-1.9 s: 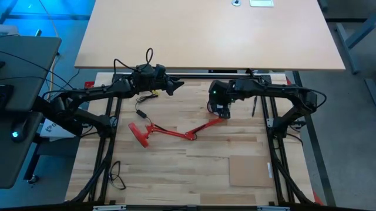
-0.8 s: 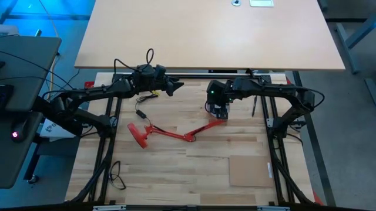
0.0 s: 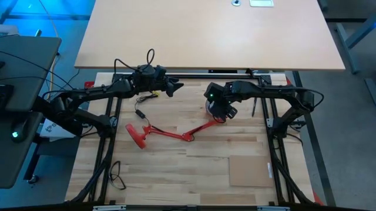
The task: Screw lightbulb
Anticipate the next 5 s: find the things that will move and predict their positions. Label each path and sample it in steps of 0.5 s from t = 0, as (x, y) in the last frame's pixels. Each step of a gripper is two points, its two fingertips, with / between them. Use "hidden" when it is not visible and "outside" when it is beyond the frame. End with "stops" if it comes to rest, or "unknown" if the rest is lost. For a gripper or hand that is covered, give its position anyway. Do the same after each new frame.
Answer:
red desk lamp: (177, 128) (177, 128) (175, 129) (170, 131) (165, 130) (168, 130) stops
robot's right gripper: (217, 111)/(210, 105) (215, 111)/(212, 102) (210, 111)/(216, 104) (206, 110)/(215, 110) (204, 110)/(213, 110) (207, 110)/(216, 110) (203, 111)/(216, 110) (206, 112)/(215, 102) (211, 117)/(209, 102) (214, 117)/(206, 105) (214, 118)/(206, 107)

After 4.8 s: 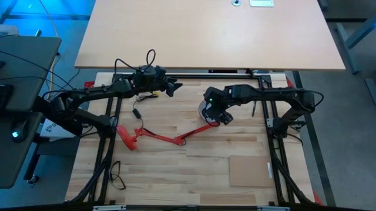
robot's right gripper: (215, 117)/(206, 105) (213, 116)/(207, 108) (211, 116)/(208, 106) (205, 113)/(211, 107) (203, 112)/(211, 110) (203, 115)/(209, 110) (208, 116)/(205, 107) (208, 115)/(204, 107) (207, 116)/(203, 107) (208, 112)/(204, 98) (205, 115)/(210, 103)

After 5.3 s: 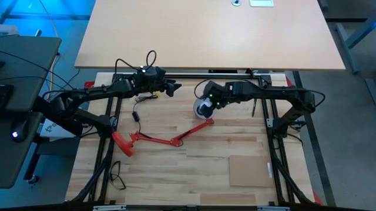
robot's right gripper: (202, 110)/(211, 101) (202, 111)/(211, 103) (201, 115)/(209, 106) (206, 114)/(207, 107) (207, 111)/(201, 104) (206, 113)/(200, 105) (206, 116)/(201, 104) (207, 113)/(200, 99) (197, 113)/(205, 105) (198, 107)/(208, 99) (199, 110)/(209, 101)

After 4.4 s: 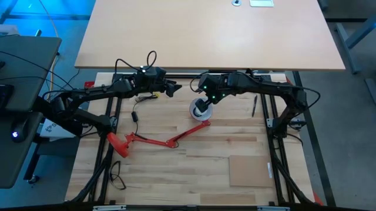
robot's right gripper: (198, 107)/(208, 99) (199, 112)/(208, 102) (197, 113)/(207, 104) (196, 114)/(205, 106) (200, 114)/(204, 106) (206, 109)/(200, 102) (202, 110)/(196, 100) (202, 111)/(197, 101) (196, 108)/(191, 95) (199, 107)/(206, 99) (197, 107)/(205, 98)

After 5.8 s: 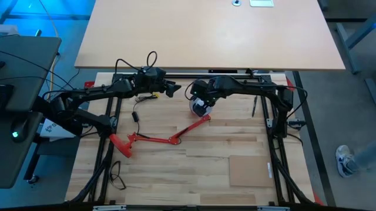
robot's right gripper: (200, 110)/(208, 101) (197, 109)/(205, 101) (201, 108)/(203, 101) (204, 104)/(198, 98) (201, 103)/(196, 94) (200, 106)/(195, 96) (202, 109)/(194, 96) (192, 104)/(194, 90) (194, 103)/(203, 93) (194, 108)/(204, 99) (194, 107)/(204, 97)

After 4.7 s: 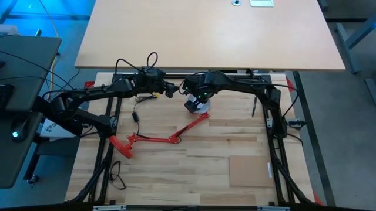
robot's right gripper: (192, 108)/(202, 99) (195, 106)/(205, 97) (195, 106)/(202, 100) (202, 105)/(197, 98) (199, 104)/(194, 96) (195, 104)/(191, 95) (196, 107)/(192, 96) (196, 109)/(192, 95) (185, 99)/(194, 87) (191, 107)/(201, 97) (190, 102)/(200, 92)

